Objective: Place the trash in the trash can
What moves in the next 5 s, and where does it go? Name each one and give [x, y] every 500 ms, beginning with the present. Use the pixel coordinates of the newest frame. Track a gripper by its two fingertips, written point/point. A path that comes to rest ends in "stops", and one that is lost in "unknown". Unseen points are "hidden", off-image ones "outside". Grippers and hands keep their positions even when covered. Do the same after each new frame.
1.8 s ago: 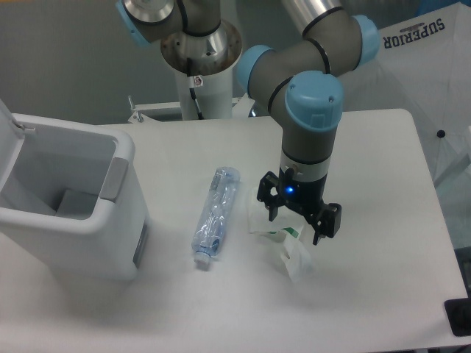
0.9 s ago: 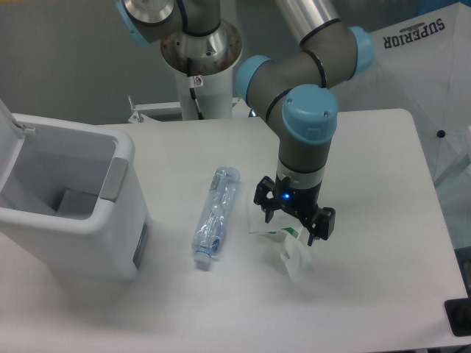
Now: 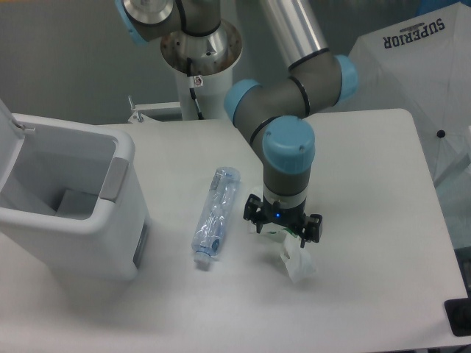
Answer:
white plastic wrapper: [282, 228] [282, 228] [283, 229] [283, 229] [283, 235] [282, 244] [285, 245] [276, 239] [240, 230] [160, 210] [89, 192]
gripper: [303, 242]/[263, 229] [303, 253]/[265, 241] [305, 256]/[269, 248] [297, 252]/[283, 250] [290, 258]/[290, 258] [288, 269]/[288, 269] [295, 268]/[295, 268] [290, 260]/[290, 260] [248, 247]/[248, 247] [164, 228]/[164, 228] [66, 186]/[66, 186]

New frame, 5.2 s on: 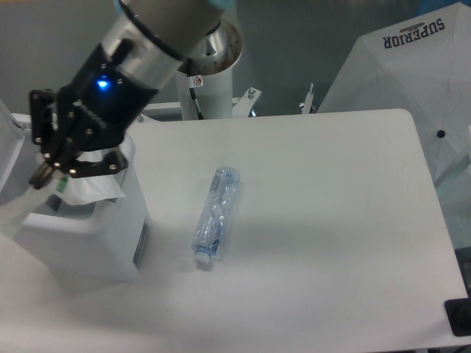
white plastic wrapper: [65, 188] [49, 189] [52, 201] [57, 207] stops
gripper: [35, 184]/[35, 184] outside [14, 198]/outside [72, 218]/[22, 172] [191, 260]/[140, 226] [221, 286]/[174, 264] [224, 296]/[180, 280] [225, 284]/[184, 271] [225, 276]/[185, 263] [220, 272]/[183, 259] [216, 265]/[185, 253]

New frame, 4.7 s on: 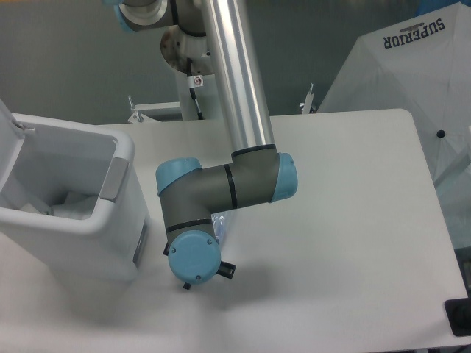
clear plastic bottle: [216, 215] [216, 215] [217, 217] [218, 221] [219, 224] [195, 228] [171, 232] [129, 212] [77, 167] [53, 149] [50, 162]
gripper: [218, 267]/[183, 254] [216, 264]/[189, 254] [208, 261]/[195, 256] [203, 260]/[198, 258] [205, 272]/[201, 271] [193, 305]/[189, 304] [168, 276]/[164, 274] [125, 224]/[121, 221] [56, 143]/[52, 139] [15, 118]/[12, 114] [24, 137]/[15, 121]

